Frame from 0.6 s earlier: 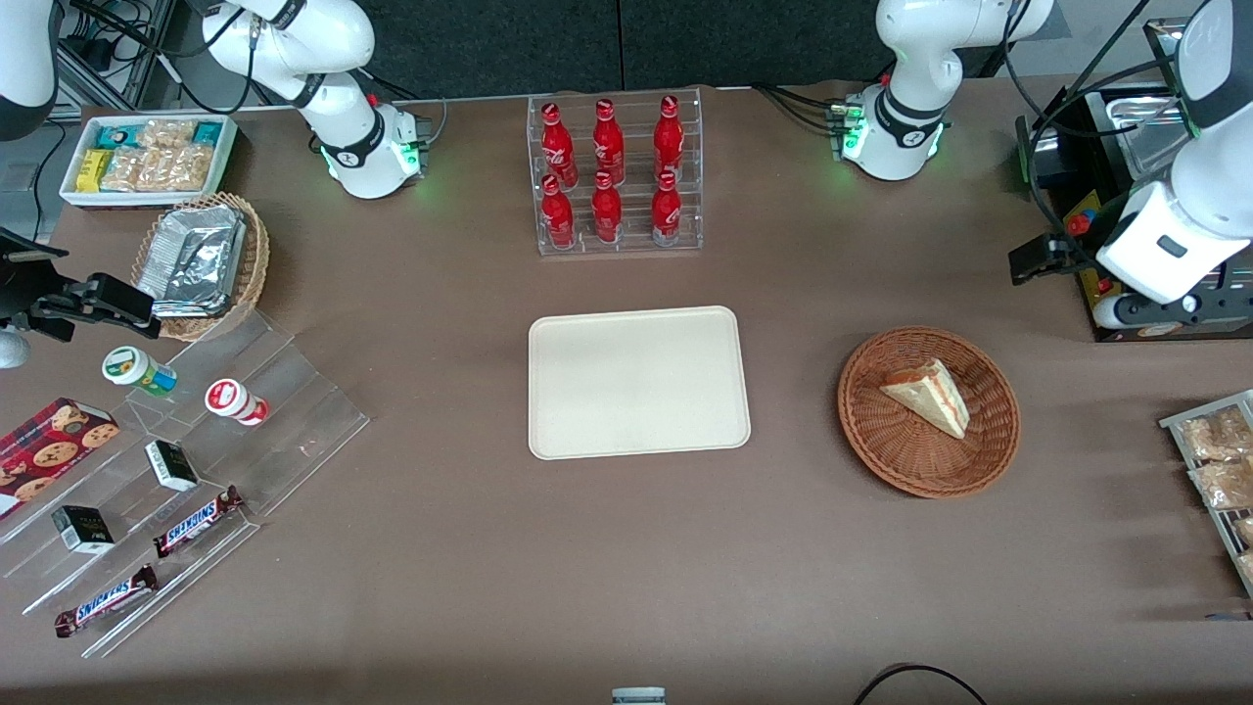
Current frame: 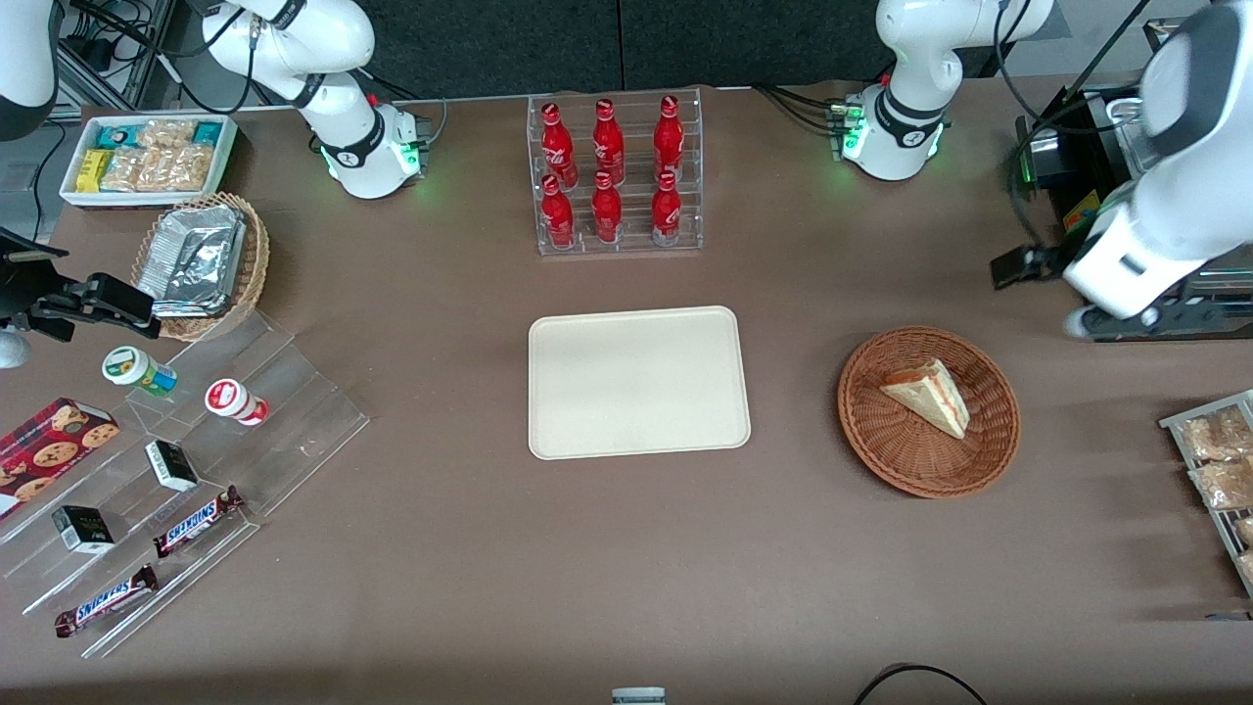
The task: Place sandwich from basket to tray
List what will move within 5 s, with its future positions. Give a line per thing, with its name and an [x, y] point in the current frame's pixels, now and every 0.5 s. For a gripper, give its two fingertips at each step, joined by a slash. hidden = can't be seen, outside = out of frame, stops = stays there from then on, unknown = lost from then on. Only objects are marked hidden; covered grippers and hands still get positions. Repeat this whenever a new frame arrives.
triangular sandwich: [930, 396] [930, 396] [930, 396] [930, 396] [930, 396] [929, 393] [900, 388] [810, 390] [726, 391] [696, 388] [667, 384]
gripper: [1000, 283]/[1074, 277] [955, 333]/[1016, 324] [946, 377]/[989, 343] [933, 403]/[960, 361] [918, 404]/[942, 364] [919, 389]/[928, 374] [915, 373]/[921, 366] [825, 359]/[834, 354] [714, 359]/[723, 357] [664, 356]/[673, 355] [661, 362]/[669, 361]

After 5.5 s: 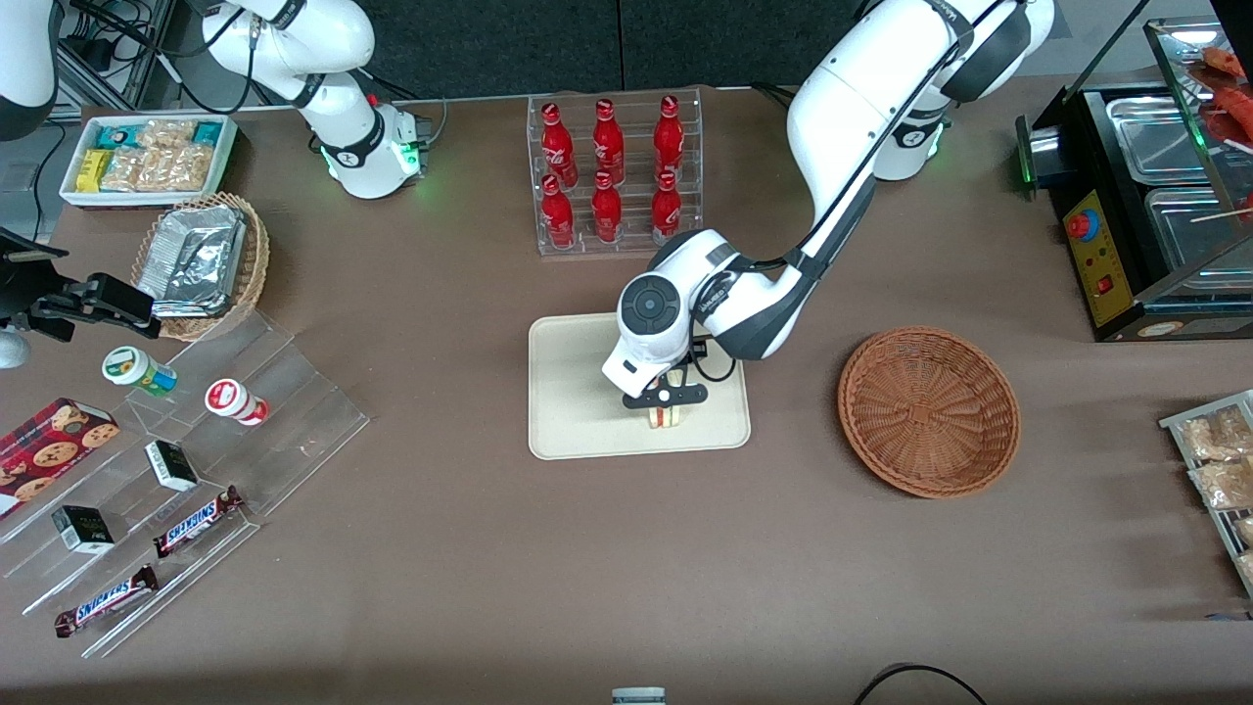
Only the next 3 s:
gripper: [655, 366]/[677, 364] [639, 377]/[691, 373] [693, 395]/[750, 400] [795, 409]/[858, 413] [862, 409]/[926, 412] [902, 382]/[970, 382] [953, 345]/[1026, 340]

